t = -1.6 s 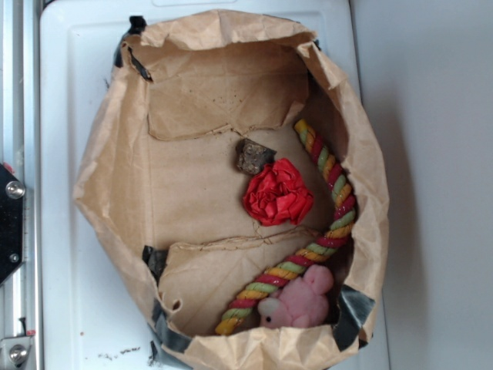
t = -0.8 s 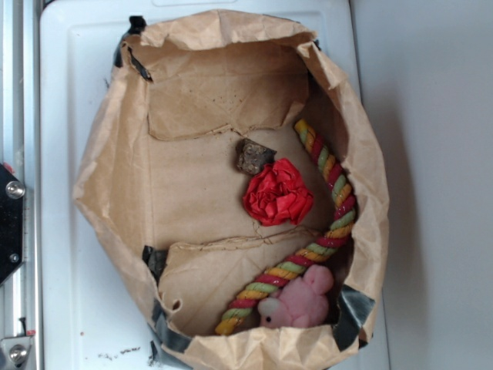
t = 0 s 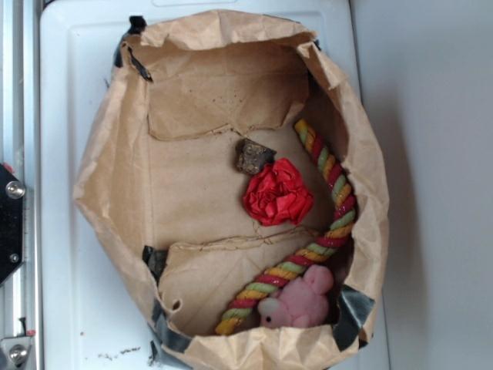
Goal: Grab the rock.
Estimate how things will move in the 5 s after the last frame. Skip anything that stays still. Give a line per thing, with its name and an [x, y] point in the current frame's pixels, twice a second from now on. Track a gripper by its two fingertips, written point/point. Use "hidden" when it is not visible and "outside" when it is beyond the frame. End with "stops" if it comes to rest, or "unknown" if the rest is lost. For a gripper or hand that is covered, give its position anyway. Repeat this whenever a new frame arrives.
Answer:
crumpled red paper: [278, 193] [278, 193] [278, 193] [278, 193] [278, 193] [278, 193] [278, 193] [278, 193] [278, 193] [282, 195] [289, 196]
robot gripper: outside outside outside [222, 224]/[268, 127] [215, 222]/[263, 130] [210, 220]/[262, 131] [207, 225]/[256, 135] [202, 233]/[245, 139] [203, 233]/[246, 139] [240, 231]/[287, 143] [277, 228]/[330, 143]

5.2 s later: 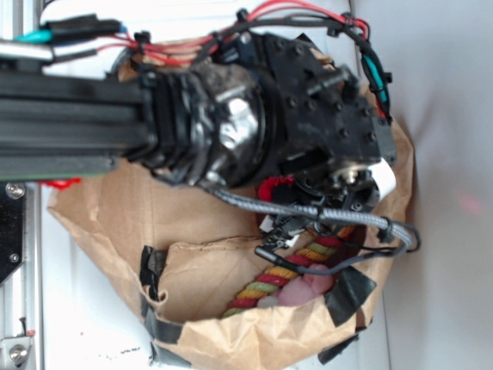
robot gripper: [277, 227]/[333, 140] [263, 214]/[314, 127] [245, 197]/[296, 115] [227, 185]/[277, 105] [220, 186]/[267, 108] [217, 190]/[261, 114] [224, 198]/[264, 122] [231, 202]/[268, 127] [241, 203]/[276, 131] [238, 210]/[275, 136] [233, 214]/[273, 134]

